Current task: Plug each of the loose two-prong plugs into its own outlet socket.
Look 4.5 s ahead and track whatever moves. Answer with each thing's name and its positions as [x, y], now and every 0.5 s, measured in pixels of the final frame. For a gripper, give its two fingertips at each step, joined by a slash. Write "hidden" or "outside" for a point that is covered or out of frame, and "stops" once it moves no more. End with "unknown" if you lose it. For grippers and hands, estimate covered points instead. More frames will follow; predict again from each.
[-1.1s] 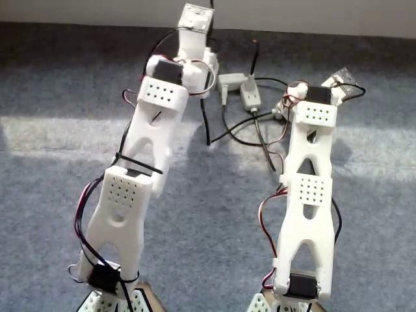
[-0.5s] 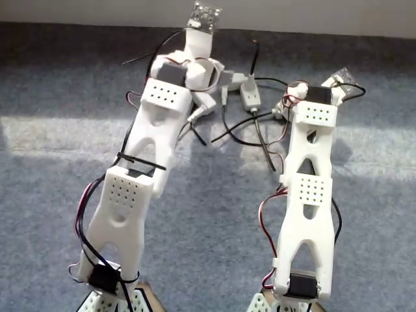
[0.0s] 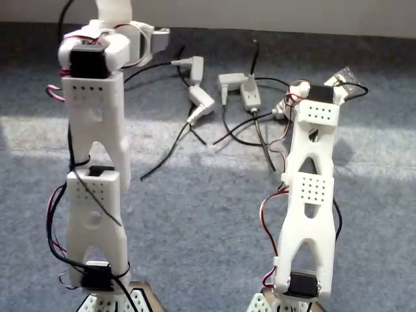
left gripper: [122, 36]/[169, 31] [116, 71]/[167, 73] [110, 107]/[164, 114] [115, 152]/[162, 159] [118, 172]/[138, 174] [123, 190]/[130, 192] [128, 202]/[133, 204] [130, 205]/[136, 206] stops
right gripper: [302, 116]/[292, 98] [317, 101]/[301, 80] [332, 85]/[310, 62] [334, 114]/[316, 95] [315, 177]/[308, 168] [302, 208]/[297, 202] [296, 218]/[292, 213] [296, 222]/[291, 217] stops

